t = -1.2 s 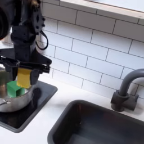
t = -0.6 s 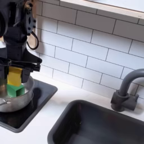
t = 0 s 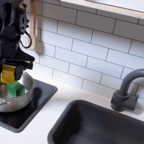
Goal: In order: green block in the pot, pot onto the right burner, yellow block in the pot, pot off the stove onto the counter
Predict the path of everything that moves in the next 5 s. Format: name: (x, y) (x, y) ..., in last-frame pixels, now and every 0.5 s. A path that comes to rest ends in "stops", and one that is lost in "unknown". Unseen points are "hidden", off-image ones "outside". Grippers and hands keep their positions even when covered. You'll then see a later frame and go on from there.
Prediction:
yellow pentagonal block: (8, 74) (3, 82) (11, 95) stops
gripper: (8, 70) (1, 76) (2, 78) outside (1, 76) (11, 77) (12, 83) (12, 85) (22, 84) (28, 84) (29, 90)

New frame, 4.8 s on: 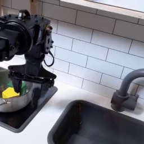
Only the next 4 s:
yellow pentagonal block: (11, 95) (8, 96) (6, 96) (9, 97) (15, 99) (30, 101) (38, 102) (41, 103) (42, 105)
green block: (17, 88) (16, 90) (15, 92) (19, 94) (25, 96) (40, 97) (49, 98) (52, 100) (53, 101)
steel pot: (11, 91) (10, 92) (9, 94) (12, 95) (18, 97) (32, 99) (41, 100) (44, 101) (45, 104)
gripper: (29, 87) (29, 89) (31, 93) (36, 97) (44, 99) (58, 101) (68, 104) (69, 105) (76, 106)

